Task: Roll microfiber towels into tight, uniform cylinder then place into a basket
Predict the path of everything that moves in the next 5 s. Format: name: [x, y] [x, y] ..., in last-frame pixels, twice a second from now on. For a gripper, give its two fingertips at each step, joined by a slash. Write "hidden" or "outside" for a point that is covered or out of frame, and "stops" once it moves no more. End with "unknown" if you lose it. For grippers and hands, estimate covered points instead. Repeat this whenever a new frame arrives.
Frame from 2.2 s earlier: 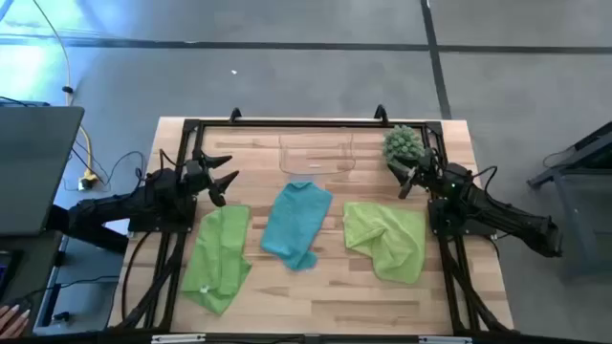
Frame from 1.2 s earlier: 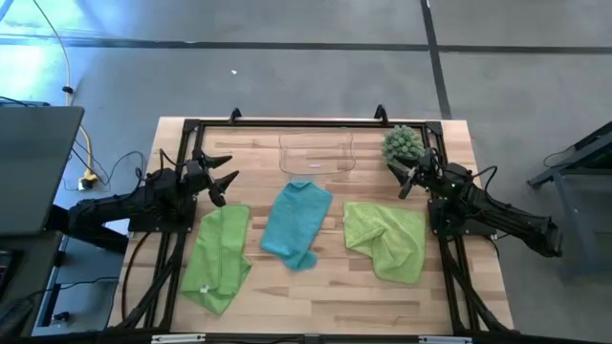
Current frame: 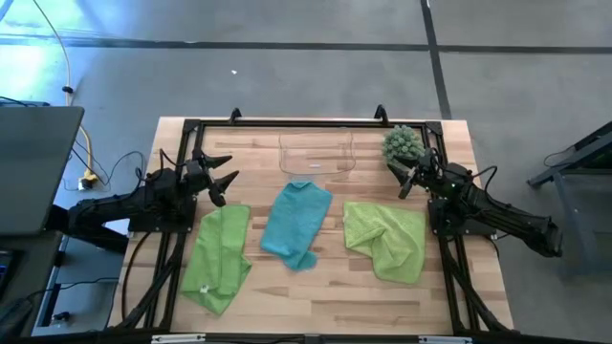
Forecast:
robot's right gripper: [387, 164]/[392, 156] [387, 164]/[392, 156] [387, 164]/[392, 156] [387, 164]/[392, 156] [394, 153]/[398, 146] [405, 142]/[411, 135] [401, 128]/[410, 120] [377, 136]/[384, 129] [359, 173]/[365, 166] [354, 219]/[359, 213] [357, 243]/[361, 235]

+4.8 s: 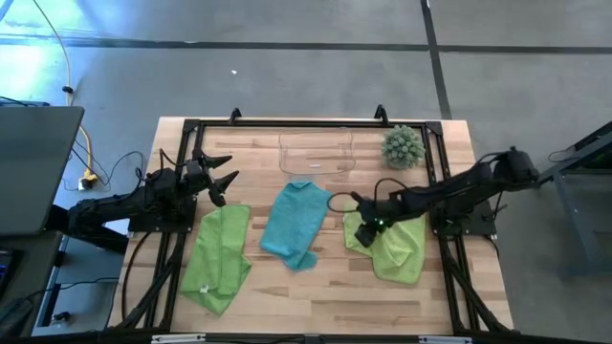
robot's right gripper: [357, 236]/[362, 230] [359, 249]/[359, 239] [350, 243]/[350, 233] [341, 235]/[342, 225] [341, 229]/[343, 219] [367, 237]/[370, 227] [381, 236]/[380, 225] [383, 233]/[382, 222] [383, 230]/[382, 225] [378, 232]/[378, 232] [358, 226]/[358, 226]

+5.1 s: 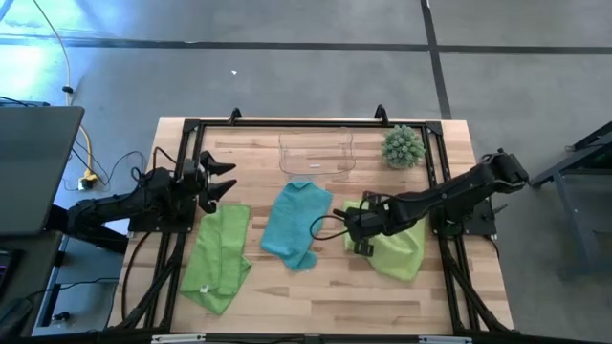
lime yellow towel: [386, 238] [362, 233] [330, 233] [331, 231] [331, 231] [332, 232] [332, 232] [332, 234] [333, 240] [333, 240] [332, 226]
teal towel: [295, 225] [295, 225] [295, 225] [295, 225] [295, 225] [295, 225] [295, 225] [291, 222] [257, 205] [250, 199] [250, 199]
robot's left gripper: [236, 167]/[237, 181] [244, 182]/[243, 196] [259, 184]/[259, 201] [294, 197]/[294, 214] [310, 204]/[309, 219] [309, 203]/[309, 219] [291, 210]/[292, 224] [283, 212]/[284, 226] [236, 190]/[238, 203] [242, 184]/[248, 196] [276, 191]/[282, 205]
robot's right gripper: [353, 224]/[353, 224] [335, 216]/[335, 216] [333, 218]/[333, 218] [333, 217]/[333, 217] [333, 217]/[333, 217] [335, 217]/[335, 217] [335, 217]/[335, 217] [336, 218]/[336, 218] [340, 220]/[340, 220] [340, 219]/[340, 219] [333, 197]/[333, 197]

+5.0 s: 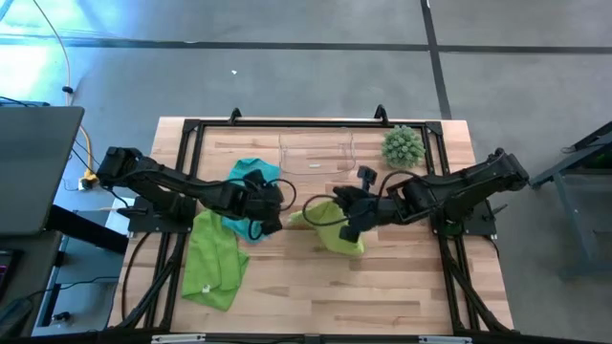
lime yellow towel: [332, 226] [333, 205] [333, 204] [332, 204] [331, 206] [313, 201] [308, 193] [310, 192] [312, 193] [317, 217] [320, 224]
robot's left gripper: [276, 191]/[282, 205] [294, 179]/[301, 193] [301, 176]/[308, 189] [292, 179]/[299, 191] [295, 189]/[296, 191] [289, 183]/[289, 183] [281, 174]/[281, 174] [277, 159]/[277, 159] [281, 181]/[281, 181] [282, 241]/[282, 241] [284, 231]/[284, 232]
robot's right gripper: [333, 197]/[333, 197] [331, 183]/[331, 183] [327, 182]/[327, 182] [327, 182]/[327, 182] [327, 186]/[327, 186] [335, 188]/[335, 188] [338, 187]/[338, 187] [351, 173]/[351, 173] [353, 188]/[353, 188] [346, 241]/[346, 241] [353, 244]/[353, 244]

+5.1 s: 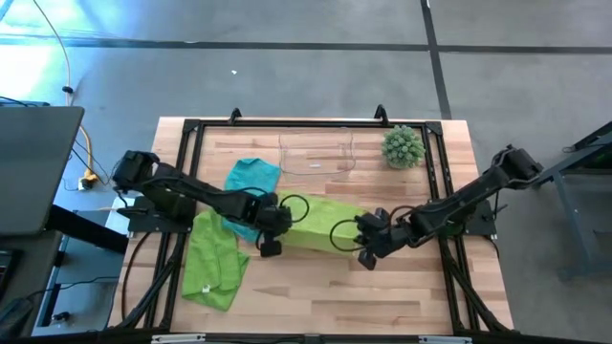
robot's left gripper: [282, 228]/[282, 228] [286, 207]/[286, 207] [294, 199]/[294, 199] [296, 195]/[296, 195] [298, 195]/[298, 195] [297, 193]/[297, 193] [297, 193]/[297, 193] [297, 193]/[297, 193] [297, 192]/[298, 194] [289, 191]/[291, 199] [304, 206]/[305, 214]
robot's right gripper: [354, 239]/[354, 239] [356, 219]/[356, 219] [359, 215]/[359, 215] [362, 213]/[362, 213] [363, 212]/[363, 212] [364, 209]/[365, 208] [359, 210]/[364, 205] [349, 216]/[353, 211] [356, 214]/[361, 211] [356, 214]/[361, 210] [344, 220]/[348, 215]

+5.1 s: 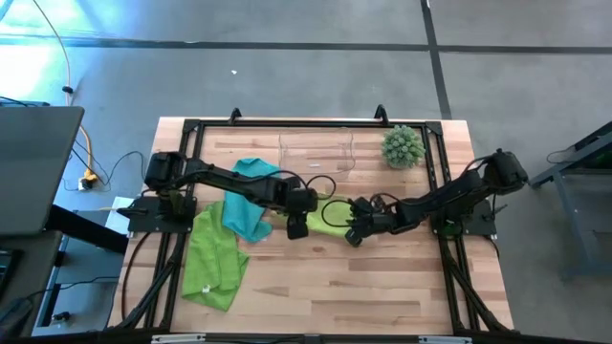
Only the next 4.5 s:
lime yellow towel: [319, 214] [320, 212] [323, 213] [326, 213] [327, 214] [324, 217] [318, 224] [311, 224] stops
robot's left gripper: [303, 207]/[305, 215] [283, 204]/[286, 212] [282, 211]/[285, 219] [292, 199]/[294, 206] [279, 186]/[281, 194] [287, 177]/[290, 184] [308, 225]/[307, 234] [306, 240]/[305, 249] [316, 252]/[314, 261] [333, 258]/[330, 268]
robot's right gripper: [346, 220]/[350, 215] [352, 222]/[356, 217] [356, 220]/[360, 215] [358, 225]/[360, 218] [361, 218]/[364, 212] [349, 239]/[351, 234] [351, 239]/[351, 232] [345, 246]/[346, 239] [343, 247]/[343, 240] [352, 258]/[351, 249]

